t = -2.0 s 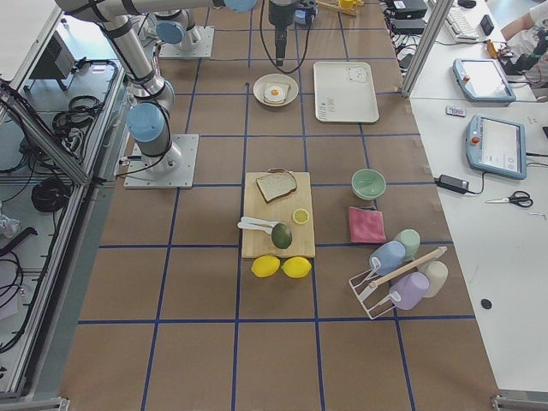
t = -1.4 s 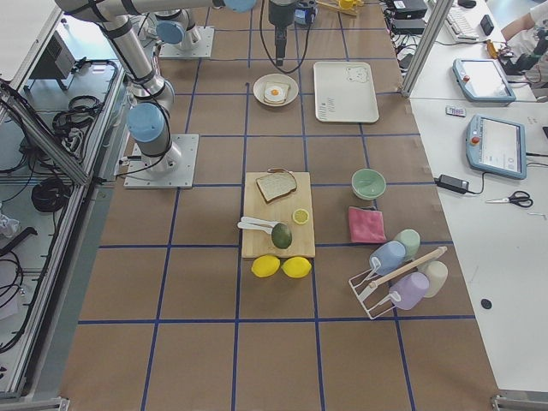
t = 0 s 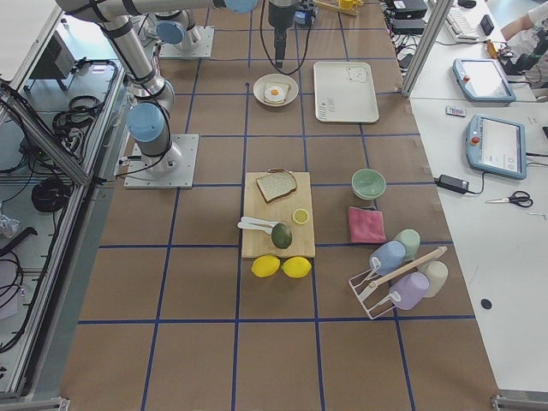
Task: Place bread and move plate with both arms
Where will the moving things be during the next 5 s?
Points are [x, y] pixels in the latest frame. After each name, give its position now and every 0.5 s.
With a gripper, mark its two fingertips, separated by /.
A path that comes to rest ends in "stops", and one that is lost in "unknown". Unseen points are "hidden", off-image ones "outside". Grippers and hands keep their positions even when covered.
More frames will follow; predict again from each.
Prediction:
robot's right gripper: [279, 51]/[279, 68] [278, 53]/[278, 69] [279, 62]/[281, 79] [292, 88]/[291, 107] [304, 108]/[303, 127] [292, 131]/[290, 150] [283, 144]/[280, 162] [281, 157]/[277, 172] [282, 165]/[279, 175] [284, 167]/[282, 176] [286, 168]/[283, 177]

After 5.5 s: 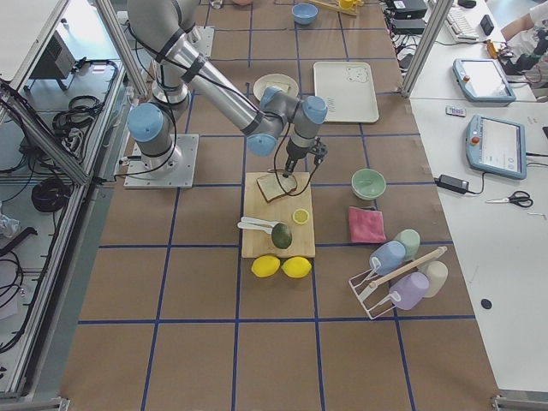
slice of bread: [277, 186] [278, 171] [280, 156] [280, 139] [278, 115] [275, 90] [274, 76] [275, 83] [276, 85] stops
robot's right gripper: [287, 170]/[284, 177] [284, 172]/[284, 173] [288, 159]/[288, 160] [291, 119]/[291, 120] [285, 72]/[284, 73] [282, 59]/[281, 60] [285, 65]/[284, 66] [286, 72]/[286, 73] [286, 75]/[286, 75] [290, 73]/[283, 75] [301, 62]/[289, 73]

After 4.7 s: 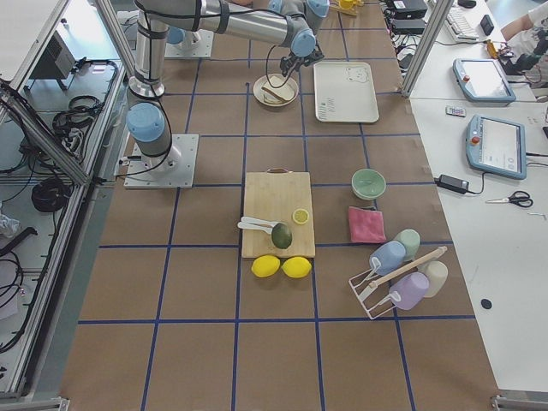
slice of bread: [278, 88] [278, 88] [278, 88] [278, 88] [278, 88] [278, 88] [278, 88] [282, 87] [289, 82] [302, 72] [324, 68]
round cream plate with egg toast: [276, 90] [276, 90] [276, 90] [276, 90] [276, 90] [276, 90] [276, 90] [278, 89] [285, 84] [296, 75] [318, 69]
robot's left gripper: outside outside [280, 21]/[286, 32] [267, 55]/[273, 65] [264, 65]/[268, 74] [266, 71]/[269, 78] [270, 74]/[272, 78] [272, 75]/[273, 76] [276, 69]/[277, 69] [286, 61]/[286, 61] [311, 54]/[311, 54]
robot's right gripper: [295, 71]/[284, 75] [301, 59]/[291, 72] [300, 54]/[298, 70] [299, 63]/[302, 79] [302, 62]/[306, 79] [302, 62]/[306, 78] stops

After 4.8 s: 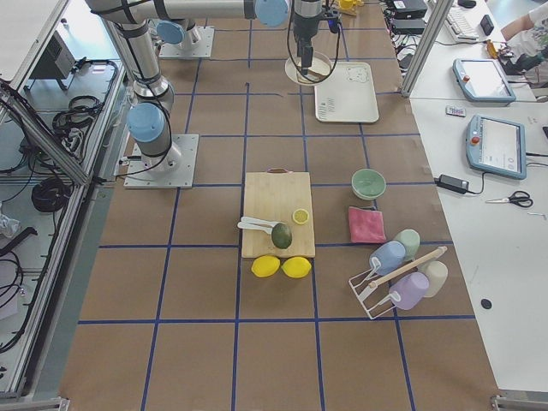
slice of bread: [314, 66] [341, 70] [351, 80] [352, 84] stops
round cream plate with egg toast: [308, 68] [335, 72] [346, 82] [348, 86] stops
robot's left gripper: [301, 55]/[301, 55] [329, 58]/[329, 58] [341, 68]/[341, 68] [340, 71]/[340, 72] [337, 56]/[342, 61] [319, 18]/[323, 23] outside/[295, 2] outside stops

